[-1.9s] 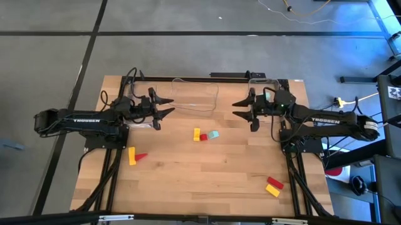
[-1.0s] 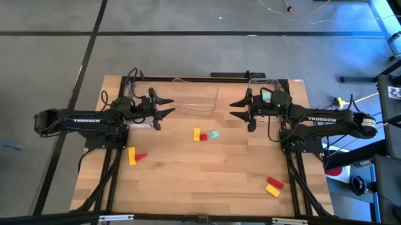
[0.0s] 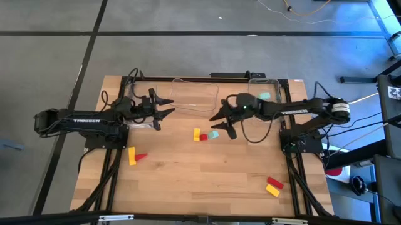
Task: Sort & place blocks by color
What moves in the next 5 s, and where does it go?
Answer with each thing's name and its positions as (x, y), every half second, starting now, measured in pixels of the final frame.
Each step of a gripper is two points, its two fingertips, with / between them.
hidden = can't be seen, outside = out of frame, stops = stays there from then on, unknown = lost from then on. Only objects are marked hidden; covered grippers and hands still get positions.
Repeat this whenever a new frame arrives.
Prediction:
teal block: (213, 134) (213, 134) (213, 134) (213, 135) (213, 135) (216, 132) (219, 123) (221, 109) (219, 103) (228, 95) (246, 91)
robot's right gripper: (211, 128)/(209, 122) (211, 138)/(210, 127) (213, 142)/(211, 130) (213, 143)/(210, 131) (212, 143)/(210, 131) (212, 139)/(211, 134) (220, 126)/(220, 121) (220, 108)/(221, 102) (219, 108)/(220, 102) (224, 97)/(227, 92) (251, 97)/(255, 94)

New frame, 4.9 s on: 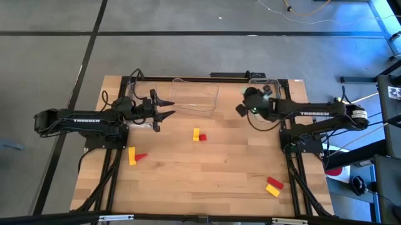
teal block: (246, 91) hidden hidden (263, 109) hidden hidden hidden hidden hidden hidden hidden
robot's right gripper: (244, 94)/(249, 91) (263, 101)/(268, 100) (262, 104)/(271, 102) (248, 96)/(256, 92) (229, 102)/(232, 93) (235, 106)/(237, 96) stops

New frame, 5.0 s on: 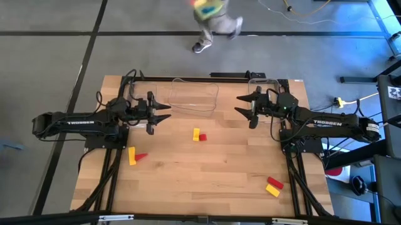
robot's left gripper: (171, 108)/(171, 115) (171, 109)/(171, 116) (171, 110)/(171, 117) (176, 113)/(176, 120) (177, 118)/(177, 125) (155, 140)/(156, 146) (141, 150)/(143, 156) (143, 154)/(144, 160) stops

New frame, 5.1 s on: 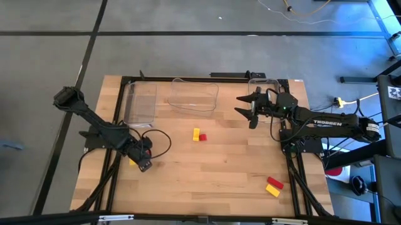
red wedge block: (143, 154) (143, 154) (144, 153) (144, 153) (145, 152) (151, 143) (173, 113) (176, 108) stops
robot's left gripper: (143, 155)/(147, 161) (140, 157)/(146, 165) (140, 151)/(147, 159) (137, 152)/(145, 160) (139, 156)/(142, 159) (153, 147)/(154, 150) (176, 111)/(177, 115) (180, 109)/(180, 112) stops

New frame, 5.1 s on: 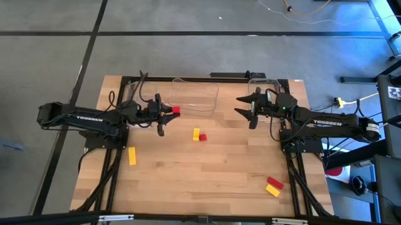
red wedge block: (175, 110) (175, 110) (175, 110) (175, 110) (183, 111) (193, 114) (199, 116) (201, 117) (204, 118) (206, 118) (215, 117)
robot's left gripper: (180, 110)/(180, 113) (180, 110)/(180, 114) (180, 110)/(180, 114) (180, 110)/(180, 114) (187, 110)/(187, 114) (198, 115)/(198, 118) (203, 118)/(203, 121) (203, 117)/(203, 120) (203, 116)/(203, 121) (197, 115)/(197, 121) (187, 113)/(187, 119)
robot's right gripper: (234, 109)/(236, 99) (234, 109)/(236, 99) (234, 109)/(236, 99) (234, 109)/(236, 99) (221, 117)/(222, 107) (208, 121)/(206, 111) (198, 120)/(198, 109) (198, 117)/(198, 115) (199, 117)/(199, 116) (205, 117)/(205, 115) (212, 118)/(212, 116)

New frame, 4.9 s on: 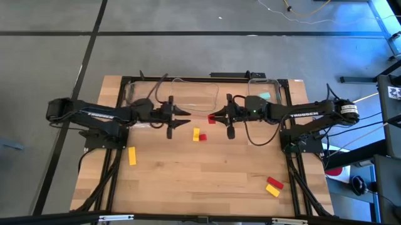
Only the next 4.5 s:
red wedge block: (212, 119) (228, 110) (225, 107) (212, 102) (210, 103) stops
small red cube: (203, 137) (203, 137) (203, 137) (203, 137) (203, 137) (203, 137) (203, 137) (203, 137) (207, 138) (215, 138)
robot's left gripper: (191, 115)/(191, 120) (172, 110)/(172, 116) stops
robot's right gripper: (210, 118)/(210, 116) (228, 108)/(228, 107) (227, 106)/(227, 104) (207, 100)/(208, 99) (208, 101)/(209, 99) (205, 110)/(206, 106) (204, 138)/(204, 135) (199, 137)/(199, 137) (202, 139)/(202, 139) (213, 138)/(213, 138)

